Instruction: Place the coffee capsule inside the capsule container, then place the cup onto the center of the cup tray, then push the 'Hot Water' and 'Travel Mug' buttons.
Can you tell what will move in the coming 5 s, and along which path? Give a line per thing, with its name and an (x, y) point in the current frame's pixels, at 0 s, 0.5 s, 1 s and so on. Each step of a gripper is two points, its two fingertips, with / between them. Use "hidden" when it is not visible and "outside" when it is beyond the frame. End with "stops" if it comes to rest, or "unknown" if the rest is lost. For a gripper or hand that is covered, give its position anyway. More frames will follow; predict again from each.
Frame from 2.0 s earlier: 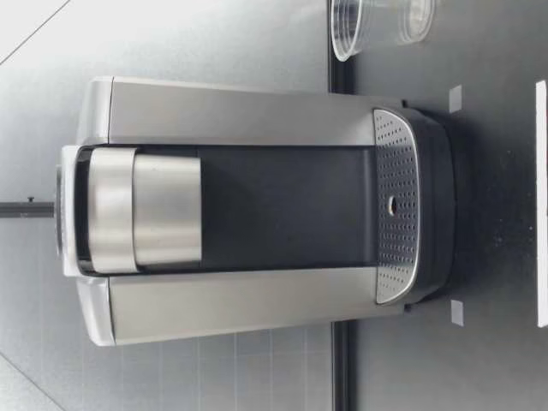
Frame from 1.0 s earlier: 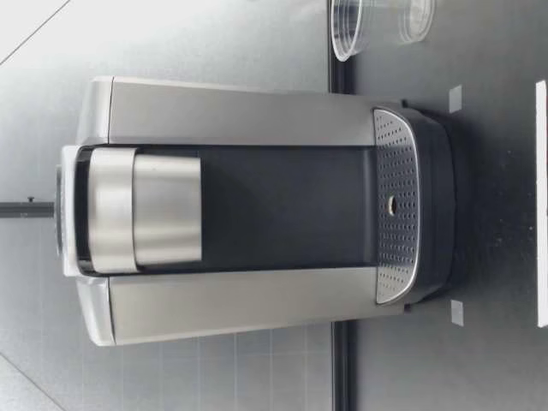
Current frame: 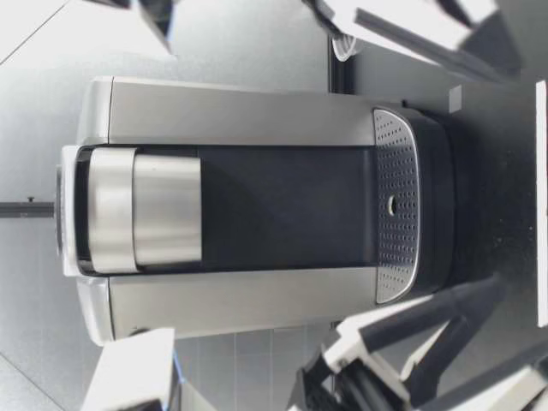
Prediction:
white coffee capsule: hidden hidden hidden hidden hidden (539, 223) (508, 262) (494, 253) (480, 252) (412, 244) (278, 234)
silver coffee machine lid with handle: (97, 211) (97, 211) (97, 211) (97, 211) (97, 211) (97, 211) (97, 211) (96, 211) (83, 211) (56, 211) (38, 211)
left gripper: (499, 281)/(546, 336) (540, 255)/(546, 331) (546, 223)/(546, 295) (546, 192)/(546, 267) (546, 180)/(546, 253) (530, 193)/(546, 244) (467, 235)/(537, 264) (444, 223)/(511, 250) (426, 223)/(494, 249) (357, 220)/(413, 241) (235, 216)/(267, 230)
right gripper: (505, 81)/(519, 69) (541, 130)/(543, 117) (546, 154)/(546, 139) (546, 163)/(546, 147) (546, 169)/(546, 154) (471, 167)/(473, 155) (154, 171)/(163, 169) (112, 191)/(121, 191) (55, 202)/(61, 203) (0, 202)/(0, 204) (0, 184)/(0, 188)

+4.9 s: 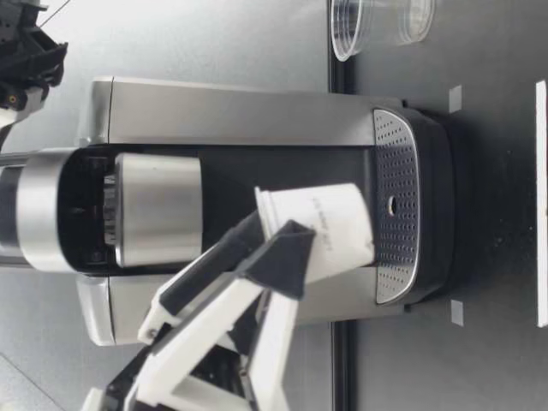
white coffee capsule: (315, 234) (130, 236) (19, 237) (9, 225) (33, 217) (53, 212) (71, 212) (93, 209) (93, 209) (100, 209) (110, 209)
silver coffee machine lid with handle: (39, 211) (34, 211) (30, 211) (30, 211) (30, 211) (30, 211) (30, 211) (30, 211) (31, 211) (38, 211) (57, 211)
left gripper: (269, 214)/(305, 227) (101, 222)/(117, 240) (0, 227)/(4, 248) (0, 211)/(10, 236) (2, 199)/(54, 219) (16, 193)/(79, 213) (29, 191)/(91, 214) (21, 196)/(81, 216) outside outside (14, 408)/(29, 407)
right gripper: (0, 184)/(0, 188) (0, 181)/(0, 187) (0, 170)/(0, 177) (0, 154)/(0, 162) (0, 152)/(0, 161) (0, 151)/(0, 159) (0, 151)/(0, 159) (0, 155)/(0, 163) (0, 177)/(2, 183) (0, 191)/(2, 196) (0, 183)/(0, 187)

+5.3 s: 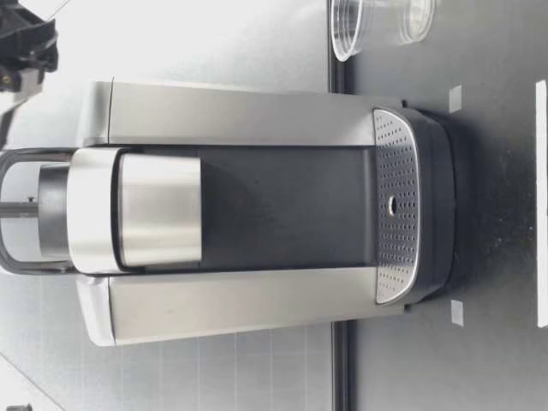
clear plastic cup: (380, 17) (380, 17) (380, 17) (380, 17) (380, 17) (369, 23) (352, 33) (340, 70) (339, 149) (339, 199) (345, 203)
silver coffee machine lid with handle: (69, 211) (90, 211) (95, 211) stops
left gripper: (12, 408)/(27, 407) (24, 401)/(40, 400) (45, 392)/(61, 392) (66, 380)/(82, 379) (76, 373)/(92, 373) (75, 377)/(91, 377) (71, 385)/(88, 384) (70, 391)/(87, 390) (70, 393)/(87, 393) (75, 396)/(92, 396) (83, 399)/(100, 398)
right gripper: (0, 170)/(0, 172) (33, 164)/(41, 166) outside outside outside outside outside outside outside (310, 156)/(318, 151) (311, 156)/(320, 150)

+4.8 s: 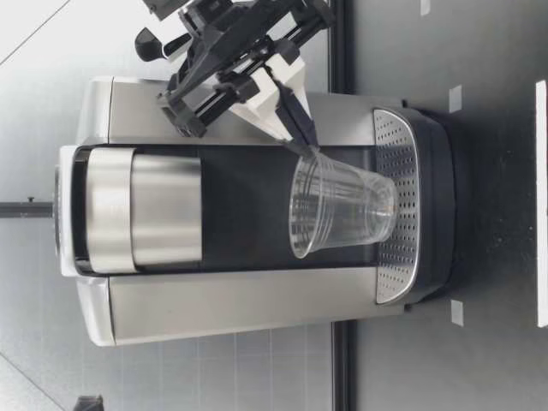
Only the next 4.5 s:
left gripper: (81, 398)/(98, 397) (85, 400)/(103, 399) (81, 403)/(99, 402) (103, 392)/(119, 392) (100, 373)/(116, 373) (95, 358)/(111, 358) (89, 360)/(105, 360) stops
right gripper: (310, 157)/(318, 152) (313, 155)/(323, 148) (299, 158)/(319, 136) (231, 74)/(252, 61) (133, 64)/(151, 58) (62, 62)/(76, 61) (87, 84)/(102, 82) (80, 71)/(96, 69) (58, 48)/(74, 47) (65, 51)/(82, 49)

